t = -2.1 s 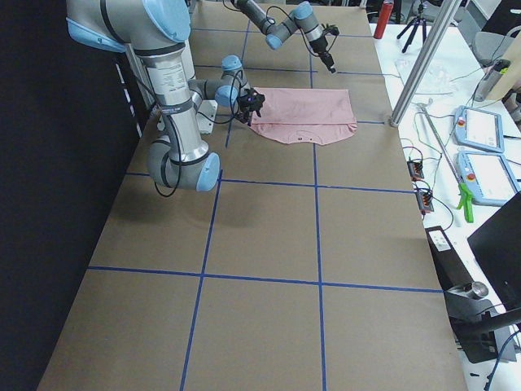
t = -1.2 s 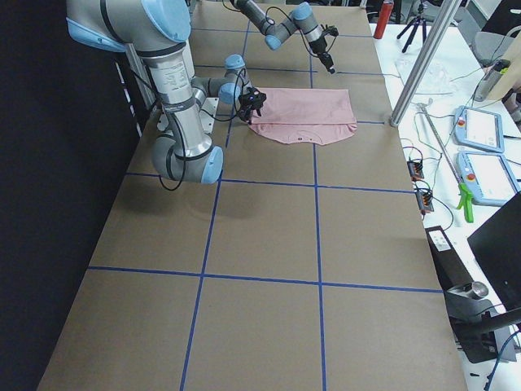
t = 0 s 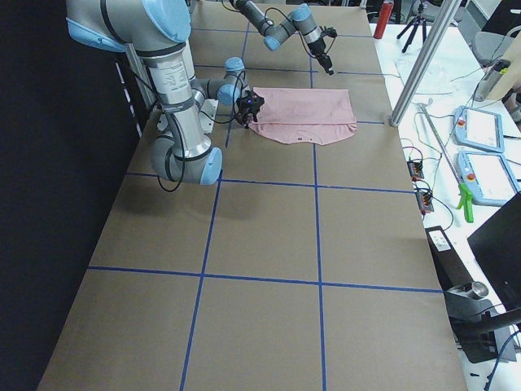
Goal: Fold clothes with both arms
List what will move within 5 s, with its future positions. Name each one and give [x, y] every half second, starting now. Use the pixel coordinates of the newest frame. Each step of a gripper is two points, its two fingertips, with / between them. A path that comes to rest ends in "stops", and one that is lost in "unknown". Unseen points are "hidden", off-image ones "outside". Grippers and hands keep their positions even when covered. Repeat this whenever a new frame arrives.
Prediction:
pink shirt: [303, 115] [303, 115] [303, 115] [302, 115] [301, 116] [300, 116] [300, 116] [300, 116] [297, 117] [287, 119] [277, 120]
robot's left gripper: [329, 74]/[332, 76] [328, 74]/[332, 76] [328, 74]/[331, 76] [326, 74]/[329, 76] [292, 80]/[296, 82] [264, 85]/[269, 89] [253, 88]/[259, 92] [248, 89]/[254, 94] [248, 91]/[250, 93] [249, 89]/[249, 89] [236, 88]/[236, 88]
robot's right gripper: [255, 122]/[248, 128] [255, 120]/[248, 126] [253, 123]/[252, 123] [252, 121]/[252, 121] [250, 120]/[249, 120] [250, 119]/[249, 120] [249, 119]/[249, 120] [249, 119]/[249, 120] [249, 119]/[249, 120] [248, 120]/[248, 121] [227, 118]/[227, 118]

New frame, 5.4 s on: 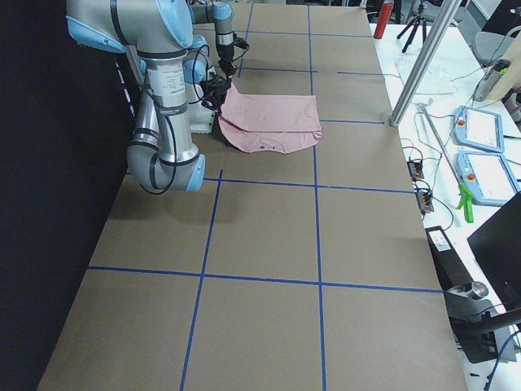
pink shirt: [269, 121] [277, 122] [285, 123] [291, 124] [295, 123] [297, 123] stops
robot's left gripper: [230, 84]/[230, 84] [257, 76]/[258, 76] [288, 79]/[288, 79] [303, 86]/[303, 86] [312, 87]/[312, 87] [317, 85]/[317, 85] [321, 89]/[321, 89] [331, 86]/[335, 88] [335, 76]/[340, 79] [340, 47]/[342, 52] [335, 13]/[331, 20]
robot's right gripper: [221, 115]/[221, 115] [257, 107]/[257, 107] [294, 112]/[294, 112] [306, 118]/[305, 118] [314, 119]/[314, 119] [317, 120]/[317, 120] [320, 123]/[319, 124] [336, 125]/[329, 134] [344, 128]/[335, 141] [349, 154]/[346, 171] [362, 191]/[363, 214]

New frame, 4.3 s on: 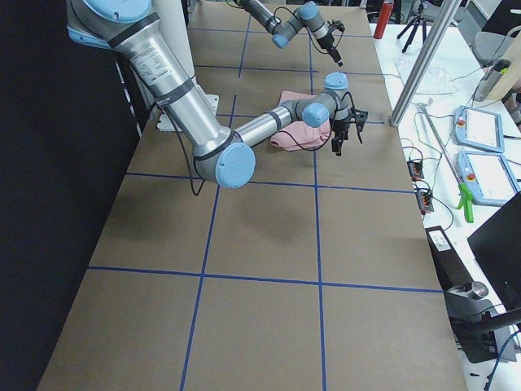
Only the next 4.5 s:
robot's left gripper: [337, 64]/[341, 68] [340, 28]/[338, 35] outside/[326, 3] outside outside outside outside stops
robot's right gripper: [345, 140]/[339, 155] [358, 173]/[358, 193] [349, 220]/[353, 246] [320, 247]/[325, 275] [313, 250]/[317, 278] [313, 247]/[317, 275] [312, 245]/[317, 273] [311, 243]/[317, 271] [311, 244]/[316, 272] [307, 248]/[311, 276]

